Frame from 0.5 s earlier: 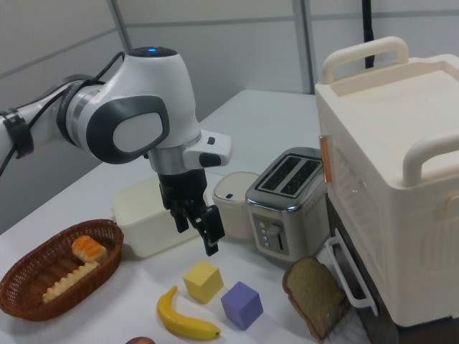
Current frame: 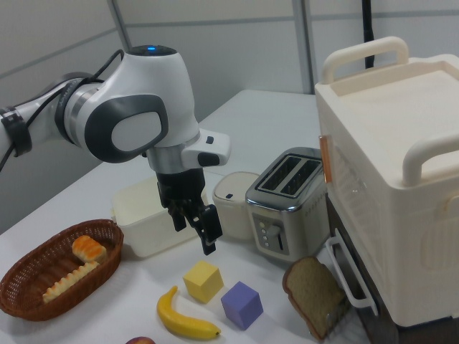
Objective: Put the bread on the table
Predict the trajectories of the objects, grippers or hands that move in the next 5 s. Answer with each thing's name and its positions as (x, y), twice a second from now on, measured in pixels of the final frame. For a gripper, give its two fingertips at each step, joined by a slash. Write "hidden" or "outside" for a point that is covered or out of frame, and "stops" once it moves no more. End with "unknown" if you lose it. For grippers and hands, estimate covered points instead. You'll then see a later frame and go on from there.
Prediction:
gripper: (209, 251)/(183, 230) (208, 252)/(182, 231) (208, 252)/(182, 231) (206, 254)/(180, 232) (203, 255)/(177, 234) (197, 262)/(171, 241) (196, 263)/(169, 242) (196, 264)/(169, 243) (195, 264)/(169, 244) (164, 245)/(137, 231) (112, 242)/(87, 233)

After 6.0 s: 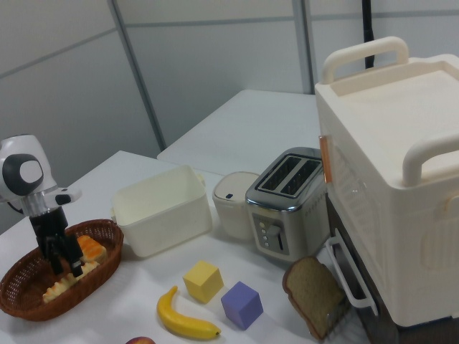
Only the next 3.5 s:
long ridged bread: (71, 282) (71, 282) (84, 265) (100, 250) (136, 261) (148, 288) (154, 307) (154, 307)
yellow banana: (182, 321) (182, 321) (182, 321) (182, 321) (182, 321) (191, 319) (197, 317) (197, 317)
gripper: (79, 275)/(61, 272) (77, 286)/(64, 284) (80, 276)/(75, 275) (102, 251)/(96, 250) (146, 261)/(134, 258) (158, 258)/(138, 253) (197, 252)/(171, 237) (206, 252)/(180, 232)

